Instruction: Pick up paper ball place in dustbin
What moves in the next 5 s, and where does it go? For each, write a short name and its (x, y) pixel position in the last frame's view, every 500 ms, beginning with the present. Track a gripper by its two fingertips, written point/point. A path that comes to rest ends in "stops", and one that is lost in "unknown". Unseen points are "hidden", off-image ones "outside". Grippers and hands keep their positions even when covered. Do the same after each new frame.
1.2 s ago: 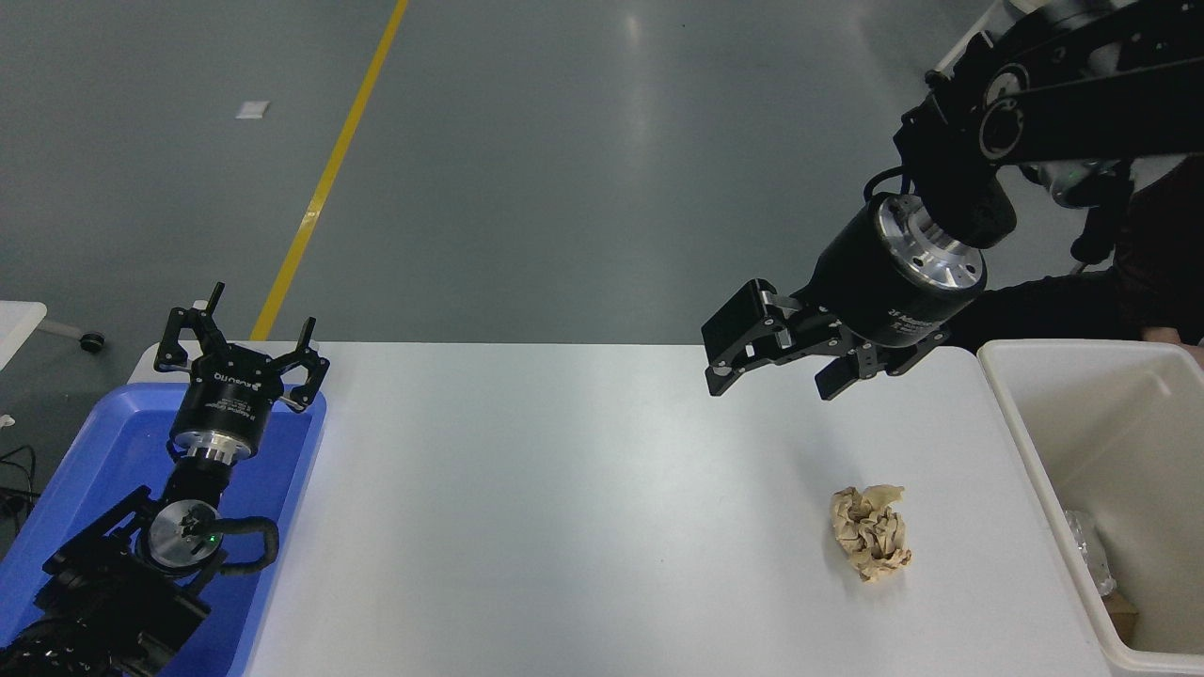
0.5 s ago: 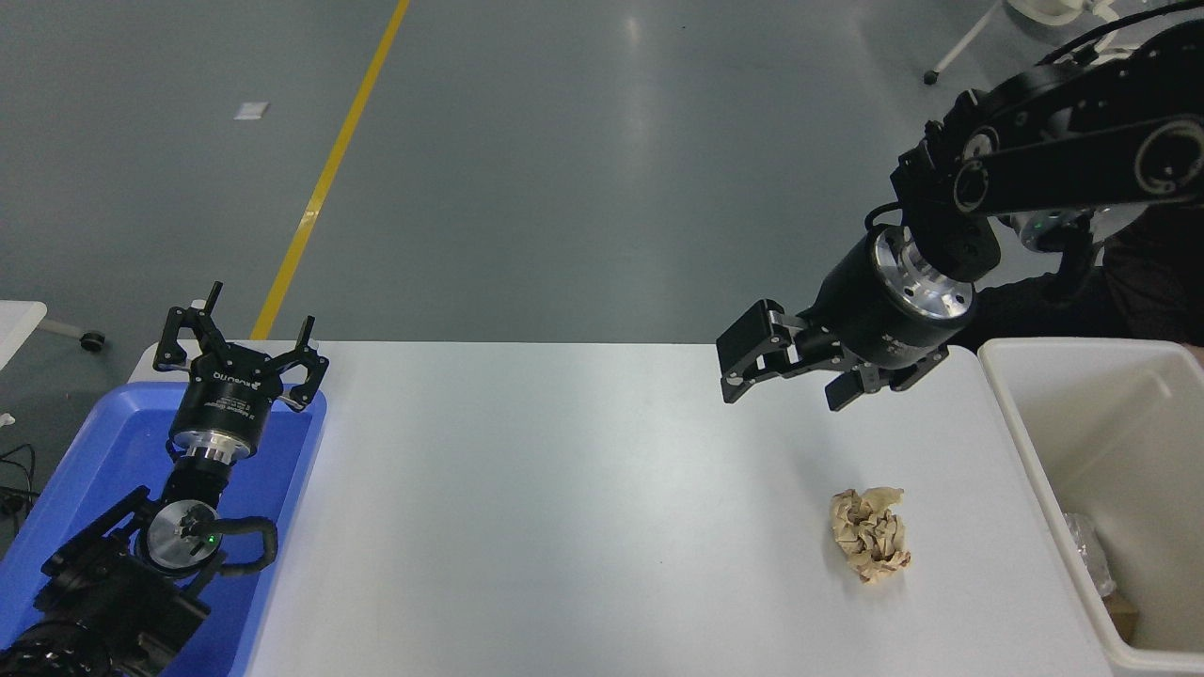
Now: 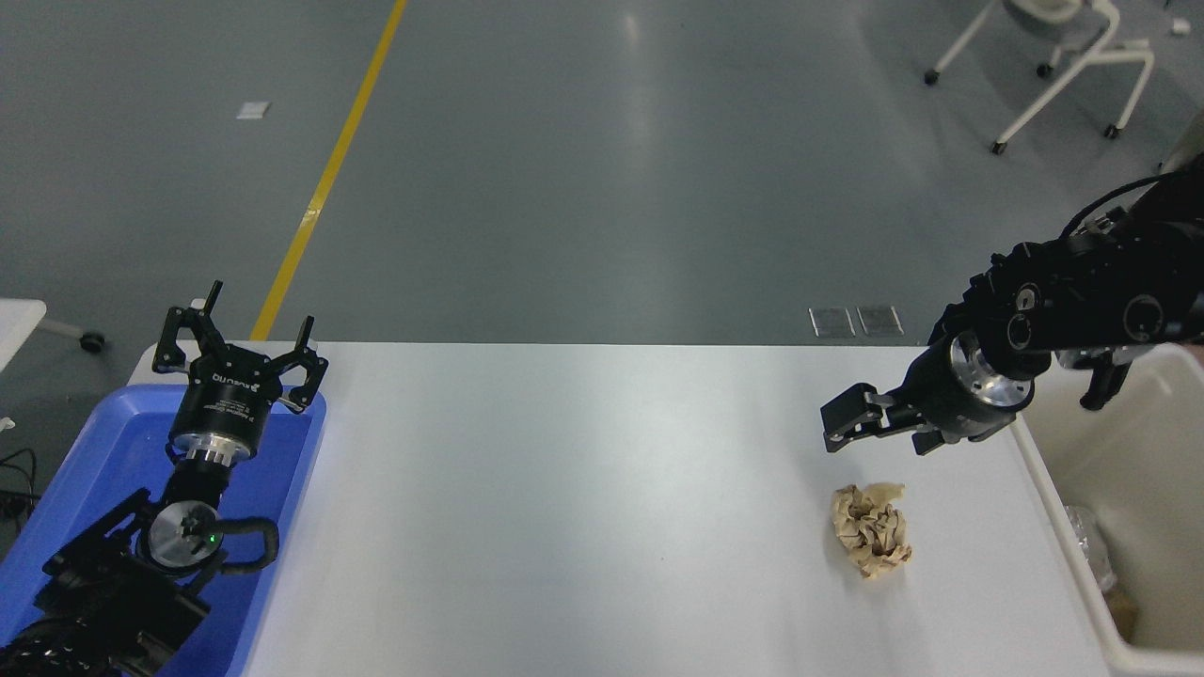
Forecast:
crumpled brown paper ball: (871, 532) (871, 532) (870, 532) (869, 496) (915, 408) (993, 320) (1076, 248) hidden (1183, 502) (1172, 523) hidden
robot's right gripper: (836, 450)/(918, 455) (854, 513)/(928, 516) (840, 541)/(903, 544) (856, 535)/(856, 535) (921, 444)/(921, 444) (965, 337)/(965, 337) (1087, 290)/(1087, 290) outside (1198, 495)/(1198, 495) (1133, 510)/outside (1108, 474)/(1185, 520)

